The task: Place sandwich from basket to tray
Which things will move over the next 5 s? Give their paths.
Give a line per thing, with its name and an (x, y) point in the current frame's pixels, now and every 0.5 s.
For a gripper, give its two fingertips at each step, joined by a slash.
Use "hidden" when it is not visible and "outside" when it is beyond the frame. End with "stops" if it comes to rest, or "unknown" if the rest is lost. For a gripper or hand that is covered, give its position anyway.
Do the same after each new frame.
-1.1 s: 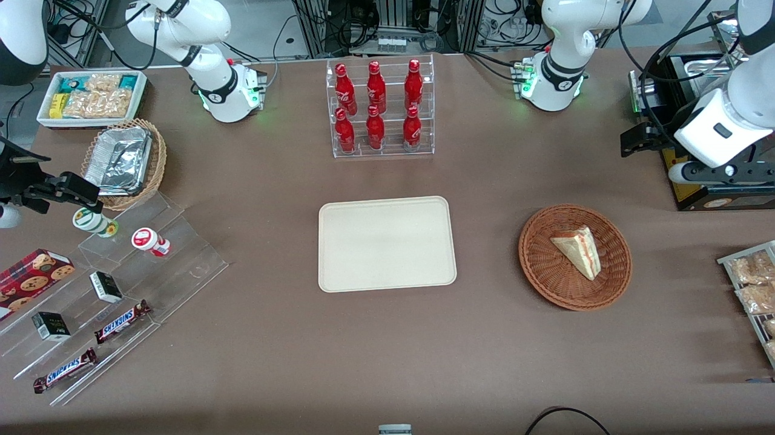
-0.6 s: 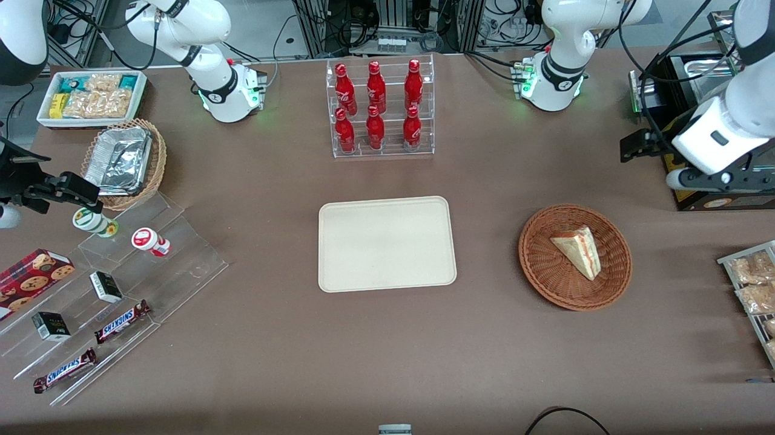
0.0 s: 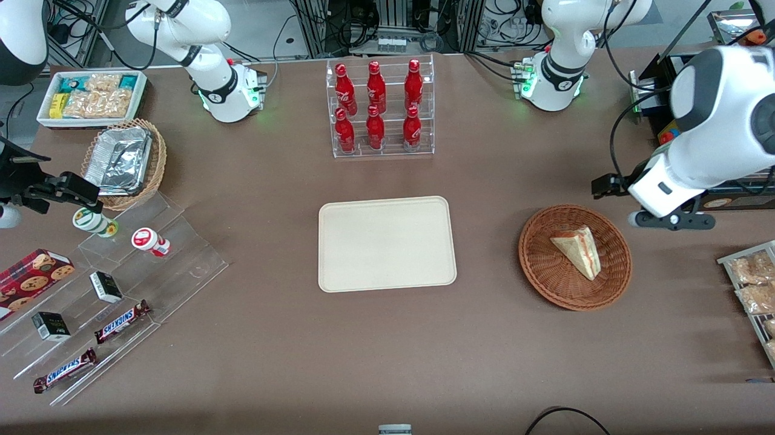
triangular sandwich: (579, 250) (579, 250) (579, 250) (579, 250) (579, 250) (579, 250) (579, 250) (579, 250) (570, 247) (516, 245) (453, 249)
gripper: (597, 195)/(640, 196) (581, 216)/(620, 217) (578, 225)/(615, 223) (579, 236)/(610, 221) (581, 240)/(608, 221) (577, 248)/(600, 227) (571, 252)/(592, 231) (572, 244)/(582, 234) (575, 234)/(581, 231) (517, 230)/(522, 229) (449, 229)/(455, 228)

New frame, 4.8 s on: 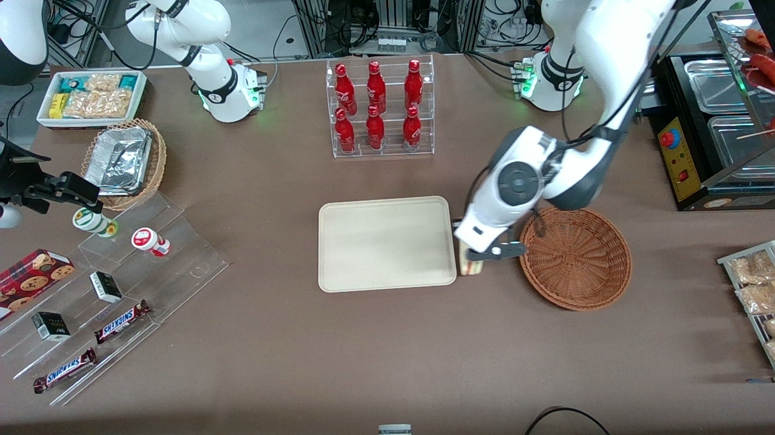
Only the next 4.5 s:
triangular sandwich: (470, 249) (418, 249) (394, 249) (388, 247) stops
gripper: (470, 231)/(475, 230) (417, 233)/(422, 232) (389, 236)/(394, 235) (384, 234)/(389, 233) (381, 234)/(391, 231) (373, 239)/(403, 230) (391, 234)/(427, 225) (458, 239)/(498, 231) (522, 226)/(565, 222) (583, 188)/(628, 190)

